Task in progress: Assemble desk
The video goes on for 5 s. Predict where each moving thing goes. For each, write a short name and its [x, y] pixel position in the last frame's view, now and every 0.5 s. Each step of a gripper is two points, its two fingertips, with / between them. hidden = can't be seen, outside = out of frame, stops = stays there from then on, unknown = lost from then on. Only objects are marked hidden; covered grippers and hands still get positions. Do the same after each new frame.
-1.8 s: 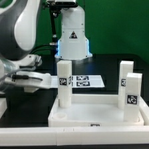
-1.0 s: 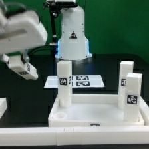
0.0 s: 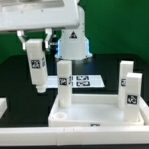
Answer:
white desk leg: [37, 64] [41, 66] [47, 69] [52, 76] [56, 84] [58, 90] [59, 93] [59, 94] [59, 94] [58, 95] [59, 96]
gripper: [31, 52]/[43, 51] [36, 52]/[48, 51] [42, 53]/[56, 52] [44, 61]/[57, 60] [49, 69]/[62, 69] [52, 75]/[65, 75] [52, 79]/[65, 79] [49, 79]/[74, 78] [47, 78]/[77, 75] [47, 83]/[65, 81] [50, 82]/[62, 83]

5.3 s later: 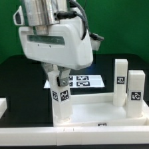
white desk leg: [60, 96] [61, 97] [60, 97] [60, 97] [63, 96] [64, 96] [65, 97] [63, 97] stops
gripper: [53, 82]/[61, 85] [56, 82]/[59, 85] [49, 81]/[71, 85] [45, 84]/[76, 82] [55, 83]/[68, 83] [57, 82]/[63, 85] [59, 83]/[58, 86] [58, 82]/[67, 88] [54, 84]/[78, 86] [55, 85]/[72, 85] [57, 84]/[66, 87]

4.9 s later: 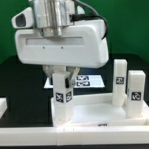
white desk top with attached legs: [97, 110] [97, 110] [97, 110] [97, 110] [97, 110] [97, 110] [97, 110] [97, 110] [97, 110] [97, 110] [99, 112]
gripper: [57, 85]/[67, 86] [58, 84]/[64, 87] [63, 83]/[63, 90] [56, 84]/[72, 89] [50, 85]/[79, 86] [57, 85]/[69, 86] [62, 85]/[65, 88] [61, 84]/[68, 88] [53, 84]/[73, 88] [48, 86]/[77, 85] [57, 85]/[68, 86]

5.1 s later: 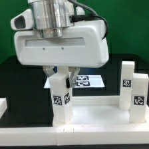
white desk leg: [61, 99] [61, 99] [64, 97] [64, 97] [64, 97] [64, 98] [64, 99] stops
gripper: [58, 85]/[68, 86] [64, 84]/[67, 88] [71, 84]/[67, 88] [67, 83]/[70, 91] [62, 84]/[77, 90] [53, 86]/[77, 88] [62, 86]/[67, 90] [67, 87]/[64, 90] [61, 85]/[68, 91] [54, 86]/[79, 88] [58, 86]/[72, 88]

